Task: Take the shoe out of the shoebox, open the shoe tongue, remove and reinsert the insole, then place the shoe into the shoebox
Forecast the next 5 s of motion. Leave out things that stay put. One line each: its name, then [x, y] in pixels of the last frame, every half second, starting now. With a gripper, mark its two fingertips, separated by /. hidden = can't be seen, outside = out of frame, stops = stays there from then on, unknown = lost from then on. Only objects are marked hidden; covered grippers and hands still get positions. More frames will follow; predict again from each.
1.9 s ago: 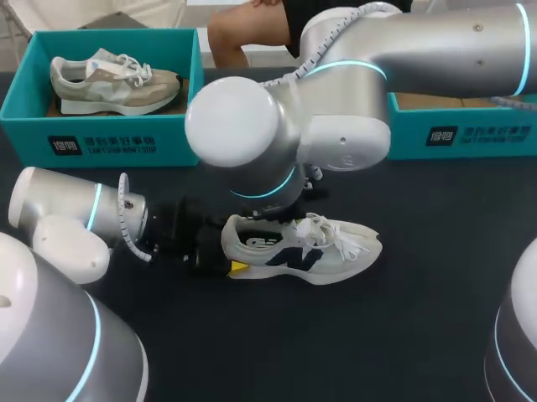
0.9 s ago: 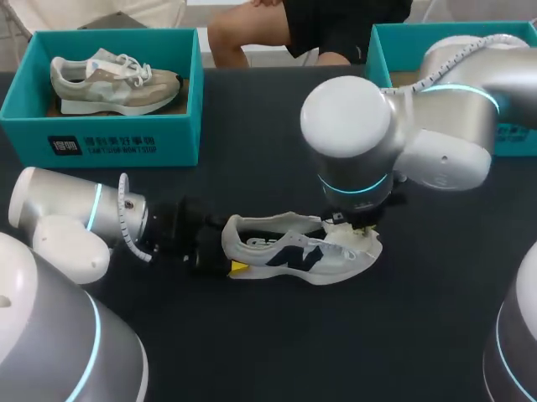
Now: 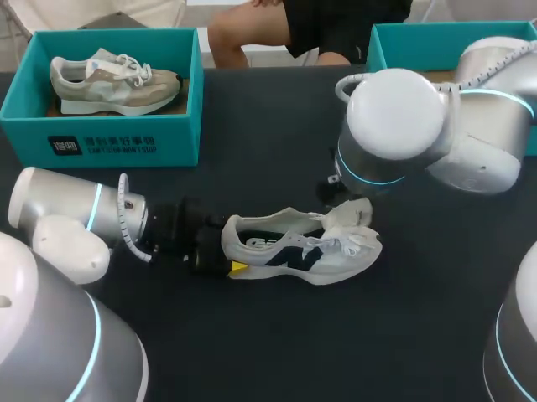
black and blue insole: [295, 245] [295, 245] [295, 245] [295, 245] [295, 245] [295, 245] [295, 245] [295, 245] [295, 244] [292, 240] [286, 234]
robot's right gripper: [330, 204]/[372, 192] [278, 185]/[313, 162] [289, 191]/[293, 184] [295, 200]/[295, 200] [286, 232]/[286, 232] [276, 240]/[276, 240] [280, 239]/[281, 233] [279, 251]/[280, 239] [279, 247]/[279, 247] [295, 226]/[295, 225] [285, 218]/[285, 218]

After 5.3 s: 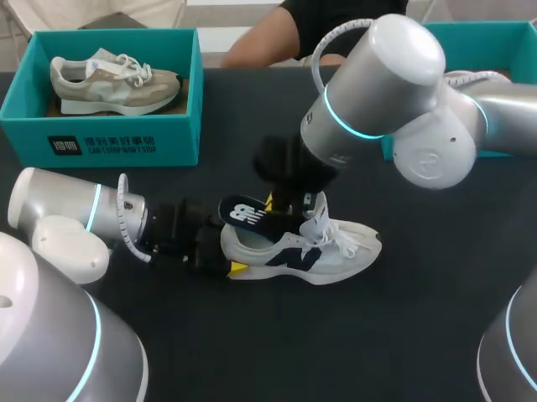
black and blue insole: [283, 230] [274, 223] [269, 221] [269, 221] [269, 221] [263, 212] [254, 196] [244, 180] [242, 160] [245, 138] [248, 116]
robot's right gripper: [271, 214]/[271, 214] [261, 204]/[261, 201] [260, 208]/[257, 187] [259, 212]/[258, 192] [260, 215]/[261, 197] [256, 219]/[255, 213] [241, 220]/[240, 219] [221, 178]/[221, 177] [208, 140]/[208, 139] [205, 125]/[205, 124] [226, 87]/[226, 87]

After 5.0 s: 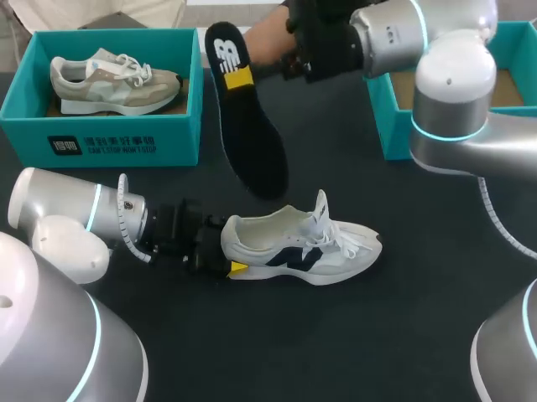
black and blue insole: [248, 116] [267, 115] [286, 115] [304, 137] [308, 156] [304, 157] stops
robot's left gripper: [246, 239]/[246, 269] [246, 239]/[246, 269] [246, 239]/[246, 269] [246, 239]/[246, 269] [246, 239]/[246, 269] [246, 239]/[246, 269] [242, 237]/[242, 273] [229, 233]/[230, 269] [225, 229]/[225, 265] [226, 218]/[226, 253] [231, 216]/[233, 252]
robot's right gripper: [226, 87]/[226, 87] [256, 82]/[256, 82] [264, 80]/[264, 80] [286, 102]/[286, 102] [288, 114]/[288, 115] [282, 113]/[283, 113] stops

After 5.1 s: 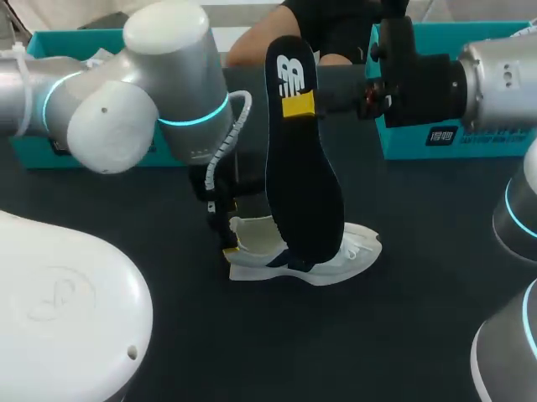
white and navy sneaker: [300, 247] [300, 247] [300, 247] [300, 247] [301, 245] [295, 231] [288, 221] [283, 217] [273, 210] [275, 210] [283, 224]
robot's left gripper: [231, 216]/[233, 252] [242, 202]/[245, 238] [266, 196]/[269, 231] [276, 215]/[279, 233] [282, 228]/[282, 230] [278, 206]/[277, 208] [278, 198]/[277, 199] [272, 203]/[270, 203] [272, 189]/[269, 189] [281, 188]/[278, 187] [290, 201]/[287, 200]

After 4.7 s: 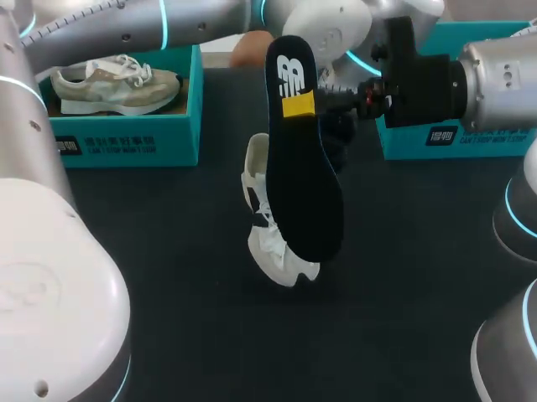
white and navy sneaker: [280, 213] [286, 232] [285, 243] stops
black and blue insole: [303, 156] [303, 156] [303, 156] [303, 156] [303, 156] [333, 122] [353, 123] [348, 126] [342, 127] [330, 126] [308, 134]
robot's left gripper: [286, 191]/[284, 190] [294, 210]/[291, 209] [297, 223]/[293, 222] [319, 209]/[286, 200] [314, 161]/[270, 156] [303, 123]/[254, 123] [276, 109]/[226, 112] [264, 100]/[216, 113] [264, 102]/[219, 119] [251, 102]/[216, 128] [250, 100]/[234, 135]
robot's right gripper: [282, 113]/[282, 114] [282, 113]/[282, 114] [282, 113]/[282, 114] [282, 113]/[282, 114] [282, 113]/[282, 114] [323, 77]/[323, 77] [361, 76]/[361, 77] [347, 83]/[348, 85] [344, 84]/[344, 85] [328, 85]/[328, 87] [307, 93]/[307, 94]

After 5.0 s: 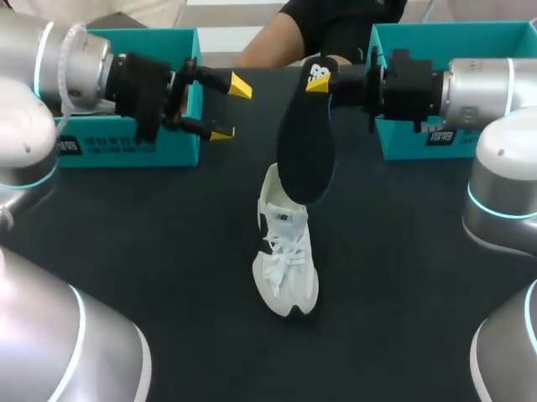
black and blue insole: [308, 134] [297, 136] [284, 137] [274, 139] [270, 139] [261, 137] [248, 135] [235, 134] [229, 140] [229, 131] [226, 125]
robot's left gripper: [250, 100]/[234, 135] [248, 104]/[241, 140] [258, 115]/[256, 149] [267, 133]/[267, 143] [272, 137]/[272, 140] [252, 136]/[252, 139] [233, 137]/[233, 140] [232, 133]/[232, 136] [228, 136]/[228, 140] [228, 133]/[228, 137] [226, 131]/[226, 134]
robot's right gripper: [307, 93]/[307, 94] [303, 95]/[303, 97] [282, 96]/[282, 97] [269, 101]/[269, 103] [266, 103]/[266, 104] [280, 94]/[283, 122] [308, 97]/[309, 135] stops

